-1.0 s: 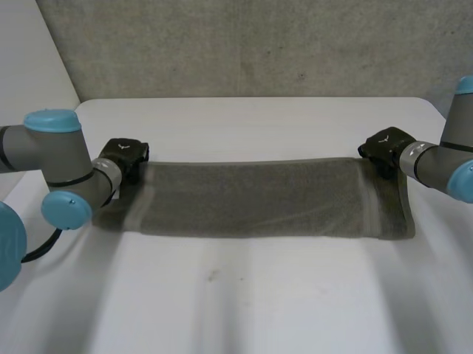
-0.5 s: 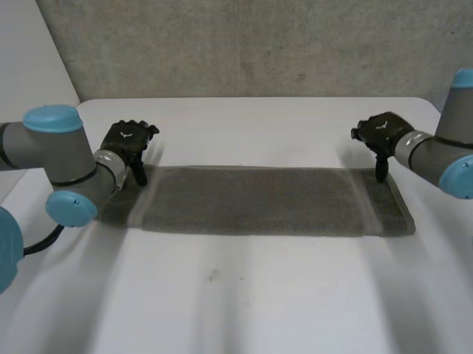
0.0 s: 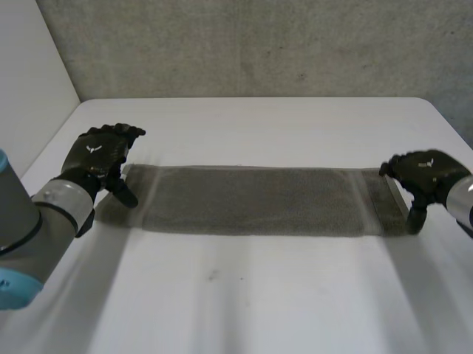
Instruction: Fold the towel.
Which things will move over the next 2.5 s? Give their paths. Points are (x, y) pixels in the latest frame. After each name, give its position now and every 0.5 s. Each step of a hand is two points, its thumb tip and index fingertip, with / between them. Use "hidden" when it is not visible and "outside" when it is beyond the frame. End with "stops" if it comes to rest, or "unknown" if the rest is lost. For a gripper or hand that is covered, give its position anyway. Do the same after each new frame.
dark gray towel: (257, 201) (276, 201) (293, 196) (287, 195) (265, 199) (244, 204)
left robot hand: (135, 204)/(144, 133) (137, 209)/(147, 137) (138, 211)/(147, 139) (142, 200)/(150, 124) (149, 180)/(156, 101) (156, 161)/(161, 77)
right robot hand: (413, 231)/(381, 173) (433, 218)/(415, 188) (341, 168)/(325, 151) (260, 153)/(244, 138) (236, 177)/(221, 163) (211, 202)/(198, 188)

